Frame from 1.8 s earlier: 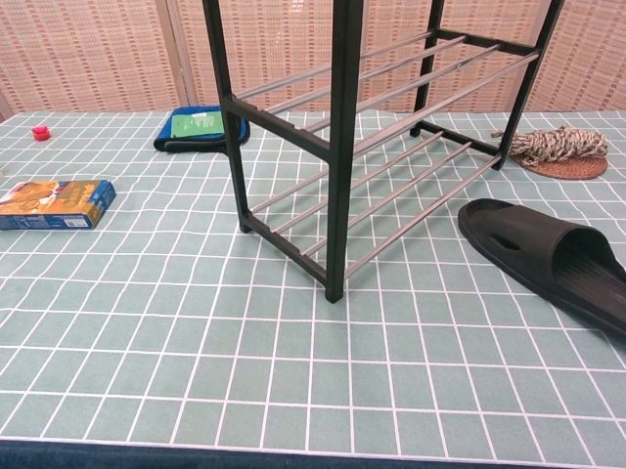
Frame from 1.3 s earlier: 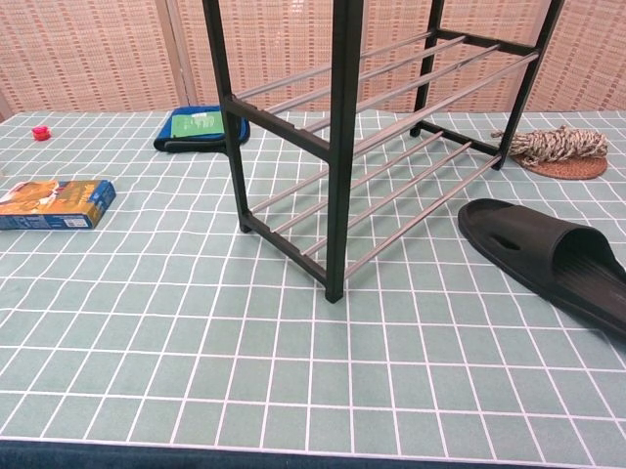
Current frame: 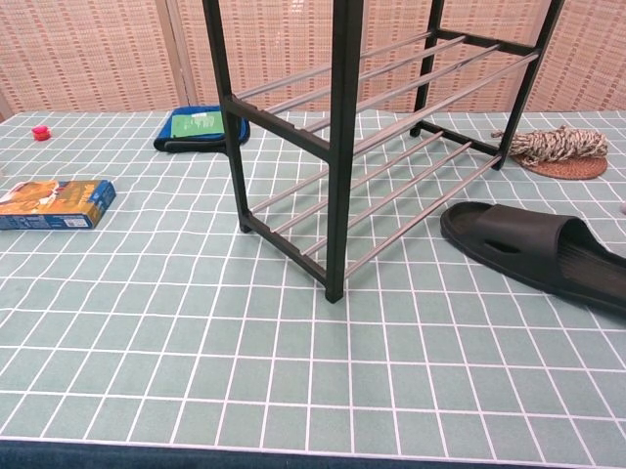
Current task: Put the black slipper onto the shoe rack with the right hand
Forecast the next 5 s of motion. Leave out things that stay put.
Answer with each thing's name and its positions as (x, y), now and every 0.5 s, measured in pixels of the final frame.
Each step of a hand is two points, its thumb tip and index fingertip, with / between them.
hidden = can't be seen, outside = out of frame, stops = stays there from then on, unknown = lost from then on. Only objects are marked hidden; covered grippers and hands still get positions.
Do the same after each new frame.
black slipper: (551, 255) (551, 255) (551, 255) (550, 255) (550, 255) (550, 255) (550, 255) (550, 255) (548, 255) (574, 226) (609, 210)
five-fingered robot hand: (624, 288)/(621, 208) outside (624, 281)/(623, 203) (624, 277)/(616, 196) (624, 270)/(615, 188) (624, 270)/(603, 190) (621, 283)/(575, 205) (613, 291)/(563, 217) (609, 294)/(567, 223) (622, 271)/(615, 196) outside

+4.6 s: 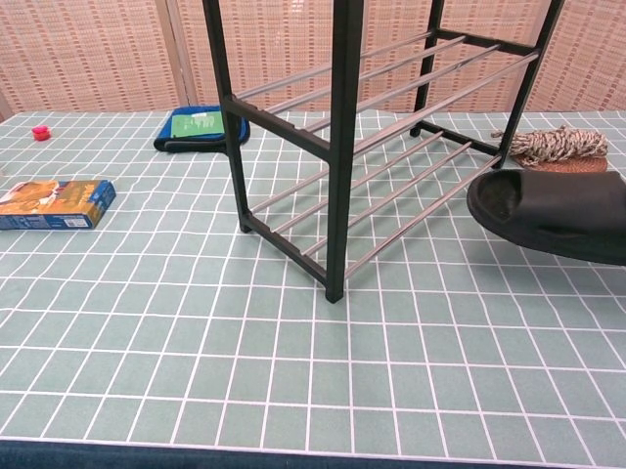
black slipper: (581, 219) (616, 207) (603, 199) (550, 179) (515, 170) (483, 160) (460, 150) (441, 146) (431, 146) (431, 161) (431, 169)
five-fingered robot hand: (624, 266)/(624, 190) outside outside (590, 243)/(600, 171) (546, 226)/(555, 159) (508, 210)/(518, 148) (482, 198)/(495, 140) (461, 193)/(476, 137) (452, 192)/(467, 137) (457, 191)/(467, 131) (456, 199)/(457, 135)

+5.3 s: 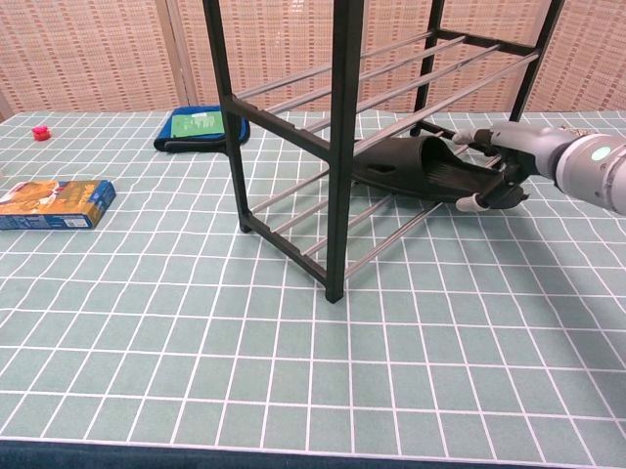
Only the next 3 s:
five-fingered robot hand: (456, 204)/(452, 138) (487, 202)/(481, 133) (509, 223)/(500, 161) (495, 240)/(484, 173) (511, 231)/(496, 158) outside outside

